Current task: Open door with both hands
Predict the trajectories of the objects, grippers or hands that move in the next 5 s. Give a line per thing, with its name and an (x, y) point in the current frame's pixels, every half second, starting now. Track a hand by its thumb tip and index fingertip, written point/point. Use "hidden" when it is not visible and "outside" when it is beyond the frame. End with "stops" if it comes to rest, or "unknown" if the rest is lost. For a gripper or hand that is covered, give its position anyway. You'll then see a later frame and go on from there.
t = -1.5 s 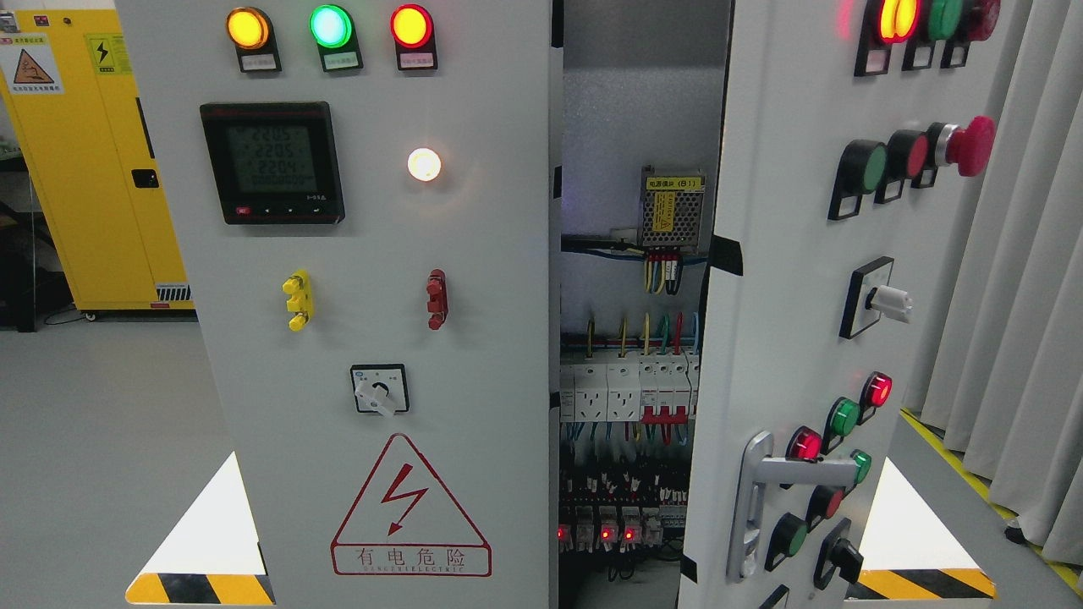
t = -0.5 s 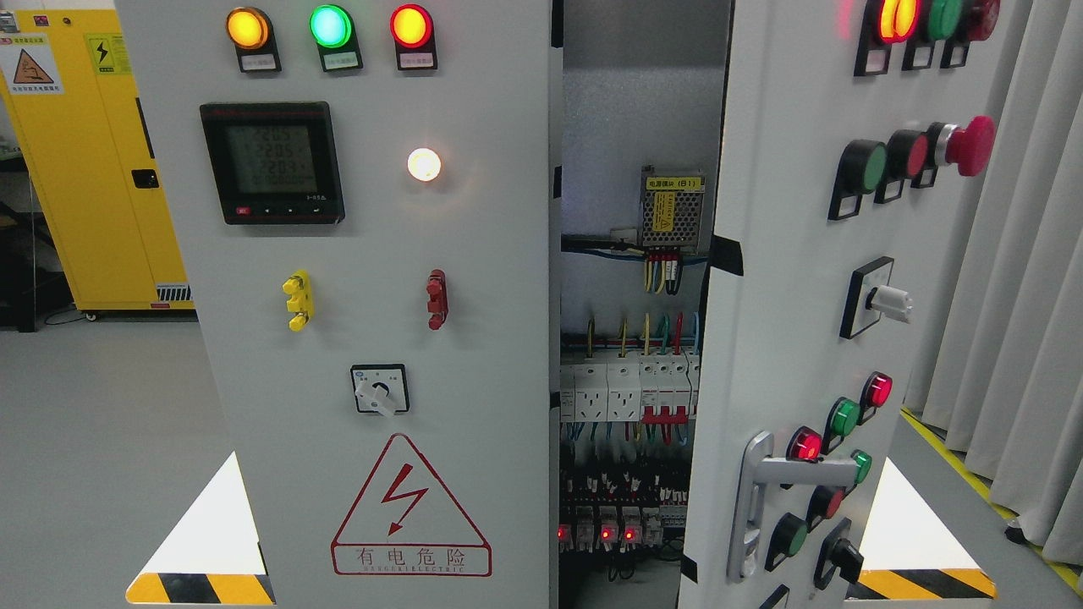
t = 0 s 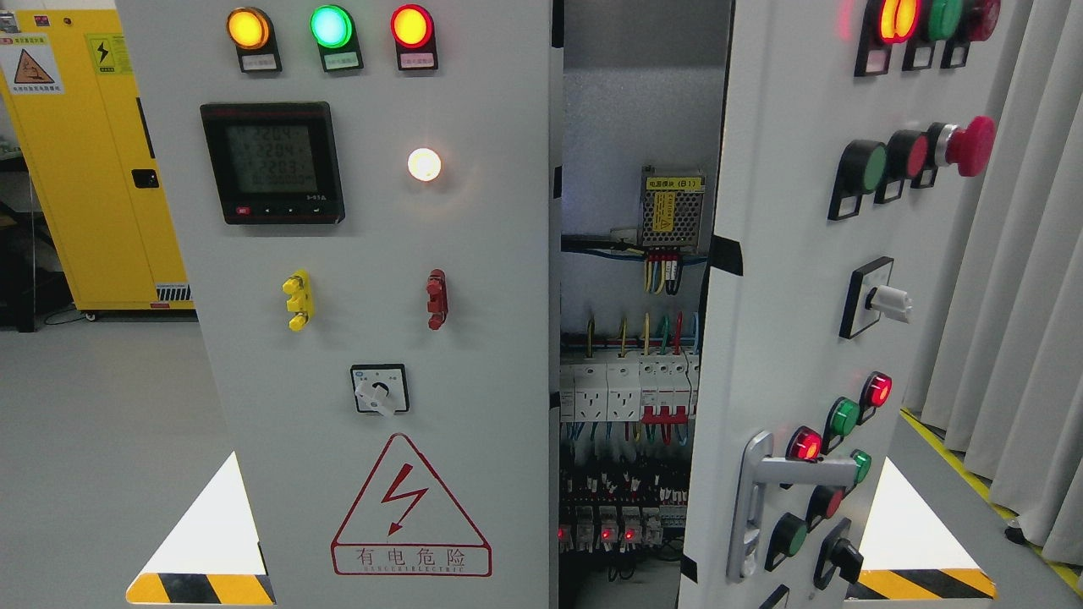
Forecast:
grey cabinet door with buttons and handle: (829, 284) (829, 284) (829, 284) (829, 284) (829, 284) (829, 284) (829, 284) (829, 284) (834, 284) (900, 294) (931, 307)
left robot hand: outside outside outside outside (384, 561)/(525, 494) (475, 448)/(594, 398) (556, 352)/(658, 323) (638, 256)/(723, 249) (714, 239)/(784, 237) (777, 258)/(864, 255) (882, 308)/(942, 289)

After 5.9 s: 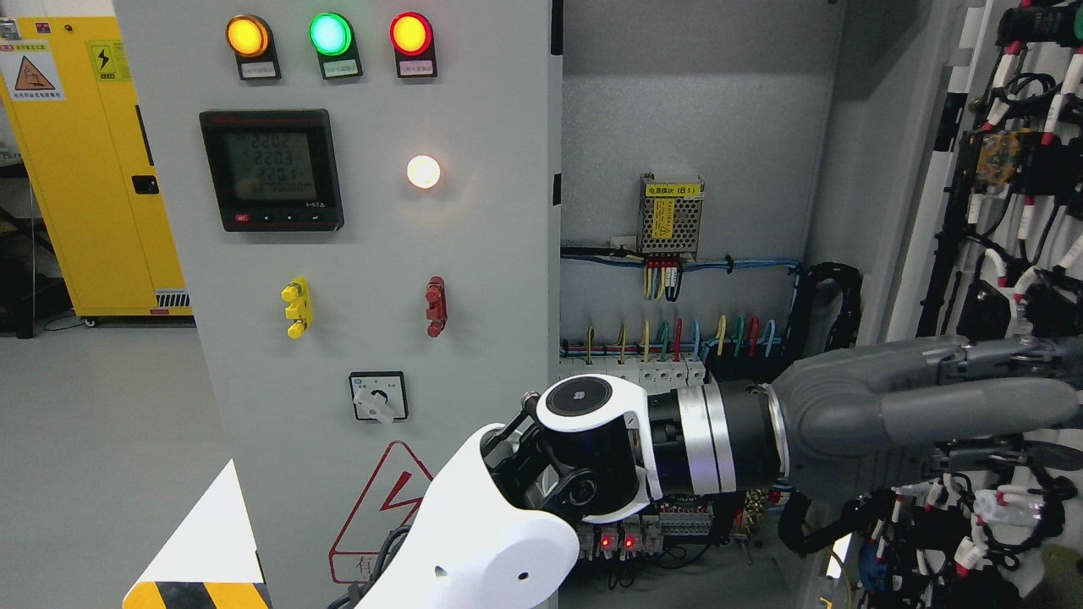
left robot hand: (1076, 401)/(1081, 352) (1081, 452)/(1081, 382) (1081, 467)/(1081, 394) (1003, 435)/(1041, 382) (795, 501)/(861, 438) outside outside outside outside outside outside

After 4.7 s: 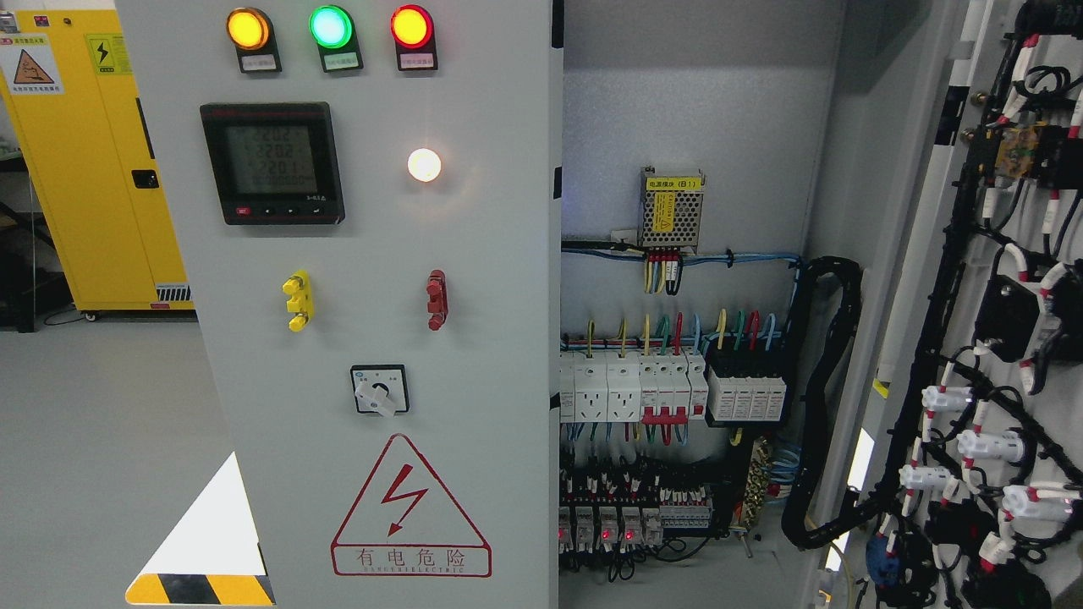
right robot hand: outside outside outside outside outside outside (630, 607)/(660, 506) (598, 501)/(627, 411) (561, 425)/(592, 351) (550, 392)/(583, 324) (545, 372)/(573, 310)

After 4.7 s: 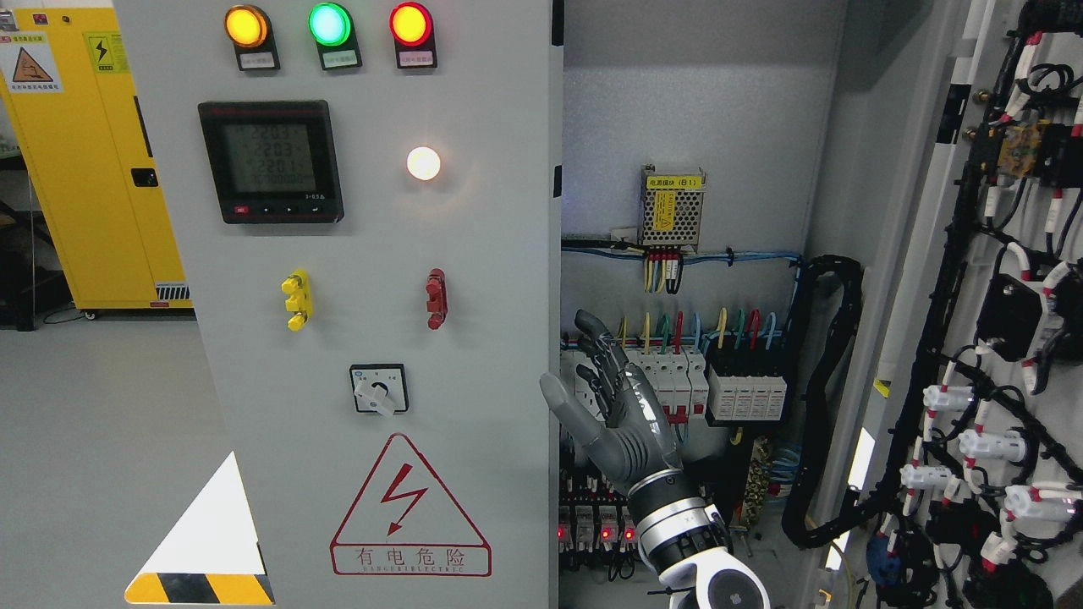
grey cabinet door with meter and warning sign: (369, 291) (369, 291) (369, 291) (369, 291) (369, 291) (369, 291) (368, 291) (365, 292) (341, 297) (234, 314) (126, 331)
right robot hand: (545, 377)/(579, 313) (546, 368)/(568, 307) (550, 358)/(560, 301) (565, 343)/(558, 292) (576, 328)/(555, 290) (570, 334)/(544, 298) (567, 339)/(538, 301) (570, 342)/(538, 303) (567, 357)/(535, 317) (561, 397)/(508, 350) (555, 437)/(482, 383)

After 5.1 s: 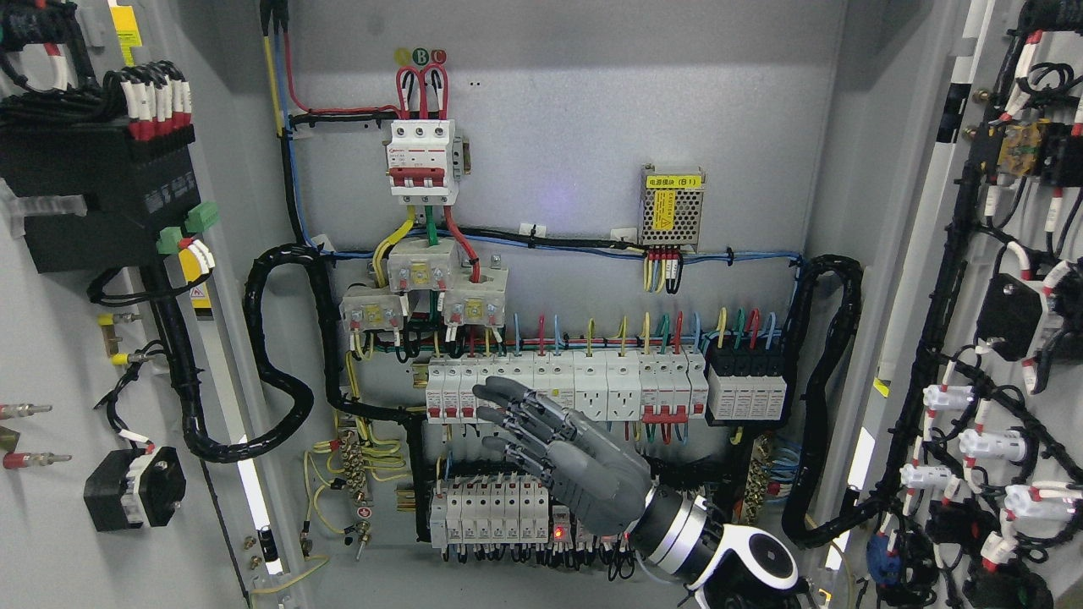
right robot hand: (553, 447)/(476, 391) (451, 562)/(372, 512) outside outside outside outside outside outside outside outside outside

